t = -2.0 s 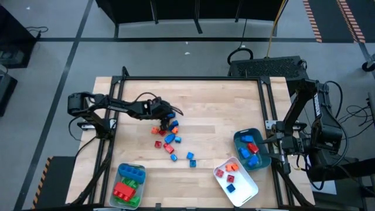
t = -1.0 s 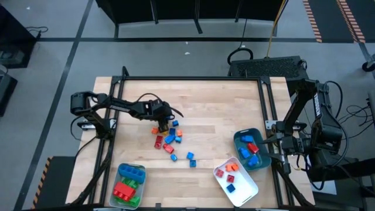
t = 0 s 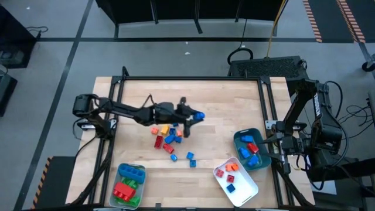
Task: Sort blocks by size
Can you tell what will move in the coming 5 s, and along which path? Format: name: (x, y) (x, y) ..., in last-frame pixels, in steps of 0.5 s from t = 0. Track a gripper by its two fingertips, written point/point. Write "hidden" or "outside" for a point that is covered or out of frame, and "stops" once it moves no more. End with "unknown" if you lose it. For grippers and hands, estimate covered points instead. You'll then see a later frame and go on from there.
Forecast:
medium blue block: (199, 116) (227, 131) (242, 139) (241, 144) stops
small blue block: (175, 123) hidden hidden hidden hidden hidden (175, 123) hidden hidden (206, 138) (222, 162)
robot's left gripper: (203, 114)/(203, 119) (232, 129)/(233, 135) (249, 137)/(248, 143) (246, 136)/(244, 147) (201, 135)/(197, 145) (178, 113)/(179, 123) (173, 115)/(175, 124) (176, 120)/(177, 125) (179, 120)/(179, 123) (207, 136)/(207, 140) (225, 160)/(224, 164)

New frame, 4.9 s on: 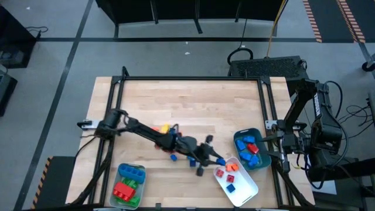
small blue block: (221, 162) (225, 167) (227, 174) (236, 185) (246, 188) stops
small blue block: (193, 164) (193, 164) (193, 164) (193, 164) hidden (201, 165) (202, 164) (204, 164) (207, 162) (206, 163) hidden
robot's left gripper: (223, 159)/(222, 163) (228, 166)/(227, 171) (228, 170)/(225, 175) (224, 162)/(219, 171) (193, 157)/(189, 165) (197, 158)/(194, 166) (205, 162)/(201, 170) (208, 162)/(204, 170) (210, 158)/(207, 167) (209, 160)/(207, 167) (207, 160)/(206, 166)

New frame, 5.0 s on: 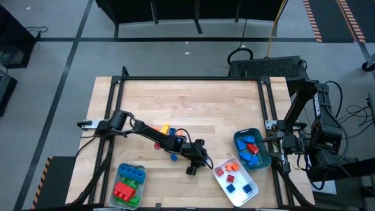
small blue block: hidden (224, 164) (227, 169) (228, 175) (227, 179) (225, 183) stops
small blue block: hidden hidden hidden hidden hidden (190, 156) (190, 156) (190, 156) (190, 156) (203, 156) (220, 163)
robot's left gripper: (207, 160)/(206, 166) (224, 159)/(222, 166) (235, 164)/(234, 171) (237, 169)/(233, 180) (219, 154)/(215, 166) (193, 143)/(194, 154) (193, 147)/(194, 158) (191, 150)/(192, 161) (192, 154)/(191, 160) (207, 153)/(206, 159) (226, 163)/(225, 170)

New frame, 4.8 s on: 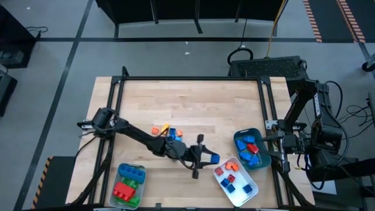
small blue block: (215, 159) (228, 168) (228, 172) stops
small blue block: hidden hidden hidden (173, 158) hidden hidden hidden (197, 158) (219, 164) (227, 170) (226, 169)
robot's left gripper: (218, 156)/(218, 163) (234, 168)/(233, 175) (235, 168)/(231, 179) (216, 162)/(209, 173) (178, 154)/(173, 163) (178, 154)/(174, 163) (177, 157)/(176, 161) (204, 156)/(203, 160) (227, 165)/(226, 170) (234, 168)/(231, 174) (226, 152)/(222, 162)

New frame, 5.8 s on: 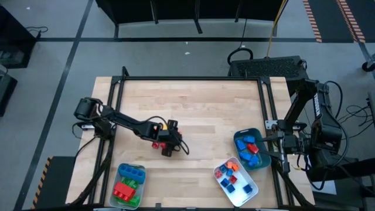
small blue block: hidden hidden hidden hidden (215, 157) (230, 173) (226, 179) stops
robot's left gripper: (181, 134)/(179, 143) (180, 136)/(179, 144) (181, 139)/(180, 146) (194, 140)/(194, 143) (220, 156)/(218, 161) (235, 173)/(233, 178) (234, 161)/(229, 174) (193, 120)/(196, 131) (176, 121)/(183, 129) (179, 127)/(185, 135) (183, 131)/(185, 134)

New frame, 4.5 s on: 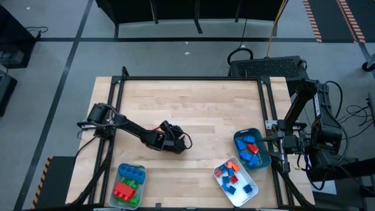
small orange block: (180, 135) hidden (208, 149) (226, 168) (223, 175) (222, 176) stops
medium blue block: hidden hidden (171, 141) (171, 141) (171, 141) (171, 141) (171, 141) (171, 141) (174, 143) (199, 135) (217, 139)
small red block: hidden hidden hidden (150, 144) (150, 144) hidden hidden hidden hidden hidden (140, 140)
robot's left gripper: (179, 127)/(185, 135) (183, 131)/(185, 134) (213, 145)/(214, 149) (232, 167)/(231, 172) (236, 165)/(234, 175) (209, 149)/(206, 159) (172, 137)/(173, 146) (171, 138)/(172, 147) (172, 142)/(173, 147) (198, 133)/(199, 139) (210, 137)/(211, 143)

